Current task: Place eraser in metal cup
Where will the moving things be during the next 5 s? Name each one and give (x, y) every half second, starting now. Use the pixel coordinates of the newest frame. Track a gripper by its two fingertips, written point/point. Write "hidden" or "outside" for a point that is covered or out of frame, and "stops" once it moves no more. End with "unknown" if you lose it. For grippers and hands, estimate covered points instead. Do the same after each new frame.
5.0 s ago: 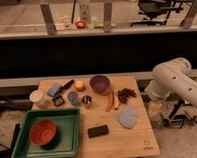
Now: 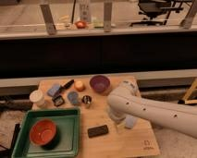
robot's right gripper: (119, 130)/(105, 110) (111, 132)/(97, 112) (108, 133)/(94, 114) (105, 133)/(92, 115) (104, 134)/(91, 115) (103, 135)/(90, 117) (102, 136)/(91, 118) (103, 135)/(92, 118) (104, 134)/(92, 117) stops

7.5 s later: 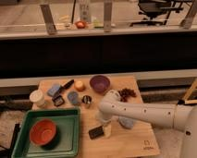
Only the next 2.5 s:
black eraser: (99, 132) (99, 132) (99, 131) (99, 129) (99, 128) (99, 127)
robot's right gripper: (106, 133)/(95, 116) (106, 135)/(94, 118) (105, 136)/(93, 119) (101, 132)/(96, 125) (99, 128)/(98, 127) (102, 124)/(101, 123)

